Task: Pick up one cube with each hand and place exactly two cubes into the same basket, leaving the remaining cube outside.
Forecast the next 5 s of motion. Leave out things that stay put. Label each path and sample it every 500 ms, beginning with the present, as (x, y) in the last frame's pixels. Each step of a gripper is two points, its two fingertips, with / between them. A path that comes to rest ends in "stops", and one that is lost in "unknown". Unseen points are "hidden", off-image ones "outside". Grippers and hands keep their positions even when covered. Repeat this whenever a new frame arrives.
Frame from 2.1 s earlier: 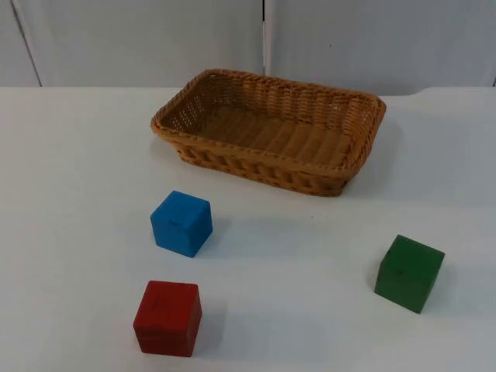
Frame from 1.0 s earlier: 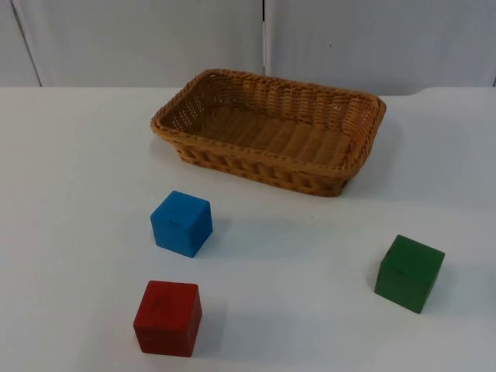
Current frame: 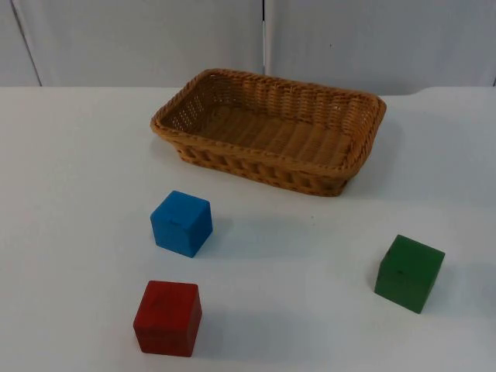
robot's left gripper: outside outside outside outside outside/(77, 245) (88, 270)/(165, 292) (118, 258)/(198, 272) (129, 281)/(207, 295) (137, 304)/(212, 320) (136, 324)/(208, 341) (144, 323)/(201, 337)
robot's right gripper: outside outside outside (494, 211)/outside (458, 243)/outside (445, 234)/(491, 185) (424, 239)/(468, 193) (409, 263)/(449, 216) (396, 298)/(430, 250) (393, 312)/(426, 263) (398, 297)/(416, 271)

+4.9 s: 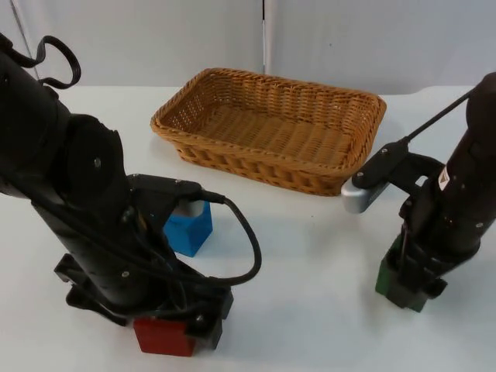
red cube: (167, 319) (164, 314) (158, 243) (152, 172) (149, 127) (150, 112) (160, 80) (180, 71) (199, 63) (203, 78) (203, 98)
green cube: (410, 273) (414, 246) (435, 167) (456, 88) (469, 41) (464, 47) (436, 81) (390, 93) (344, 105) (324, 119) (309, 133)
robot's left gripper: (138, 321)/(209, 339) (154, 324)/(193, 332) (160, 195)/(203, 199) (145, 134)/(191, 138) (144, 136)/(190, 140) (149, 111)/(194, 117) (145, 73)/(184, 80) (173, 48)/(206, 55) (198, 60)/(225, 66) (194, 88)/(219, 92) (194, 102)/(219, 106)
robot's right gripper: (396, 300)/(418, 268) (401, 283)/(420, 257) (435, 107)/(463, 81) (454, 64)/(486, 38) (453, 62)/(486, 38) (451, 59)/(486, 37) (424, 102)/(457, 82) (363, 115)/(392, 98) (318, 117)/(345, 103) (301, 119)/(327, 107) (296, 150)/(321, 139)

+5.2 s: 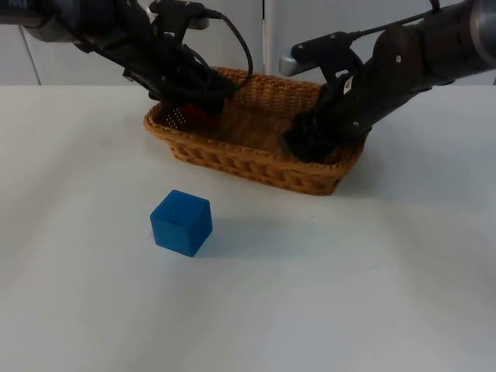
red cube: (203, 106) (213, 110) (223, 114) stops
robot's left gripper: (194, 103)/(219, 107) (206, 111)/(235, 115) (198, 68)/(245, 74) outside outside outside outside outside outside outside outside
robot's right gripper: (296, 150)/(321, 139) (295, 149)/(321, 139) (292, 96)/(330, 82) outside outside outside outside outside outside (412, 2)/outside (489, 34)/outside

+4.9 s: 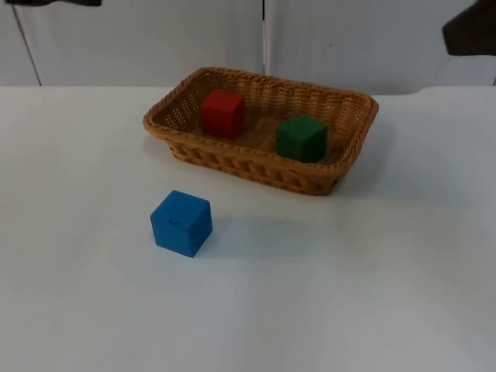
robot's right gripper: (466, 36)/outside outside outside outside outside outside outside outside outside outside outside

